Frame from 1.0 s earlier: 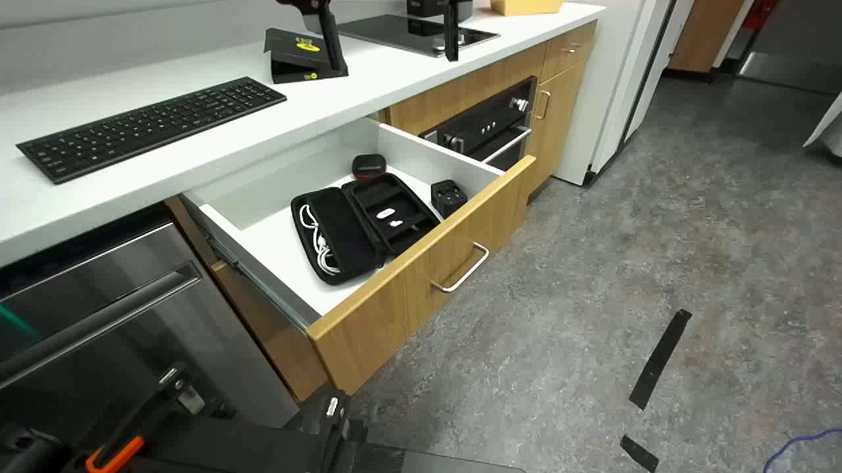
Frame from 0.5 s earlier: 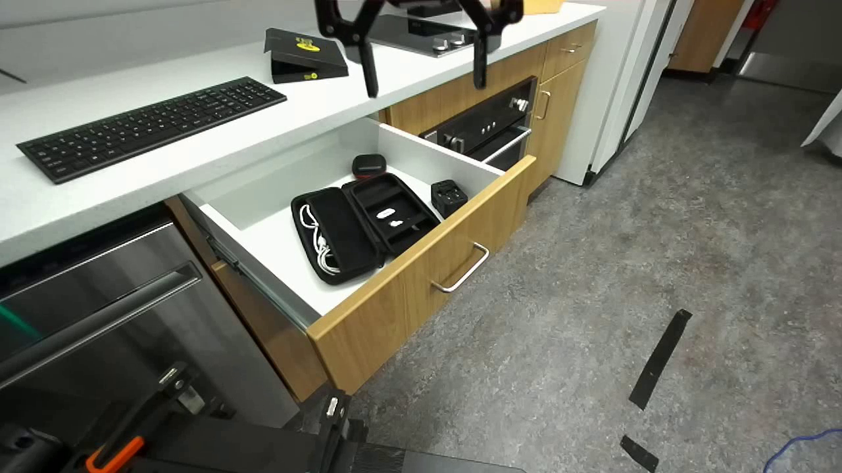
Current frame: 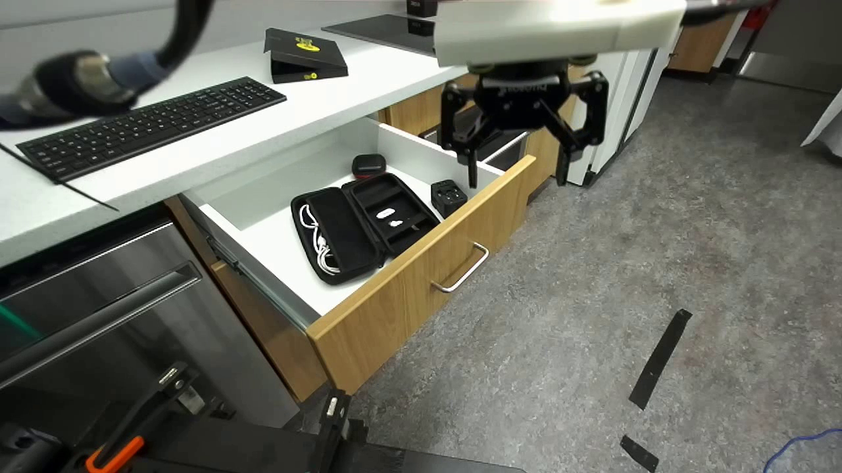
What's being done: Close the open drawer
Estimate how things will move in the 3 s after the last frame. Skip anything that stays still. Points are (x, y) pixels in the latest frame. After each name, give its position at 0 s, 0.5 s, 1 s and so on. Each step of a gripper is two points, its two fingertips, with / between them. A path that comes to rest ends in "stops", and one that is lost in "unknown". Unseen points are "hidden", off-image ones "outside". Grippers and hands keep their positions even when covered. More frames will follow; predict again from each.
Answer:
wooden drawer with metal handle: (374, 242) (374, 242) (370, 240) (363, 236) (344, 225) (307, 204) (294, 196)
black zip case with white cables: (362, 227) (362, 227) (360, 226) (355, 223) (334, 210) (288, 185) (272, 175)
robot gripper: (472, 187)/(560, 184) (480, 202)/(564, 203) (486, 221)/(560, 227) (489, 245)/(551, 256) (470, 249)/(522, 263) (417, 226)/(466, 238) (397, 219)/(443, 231)

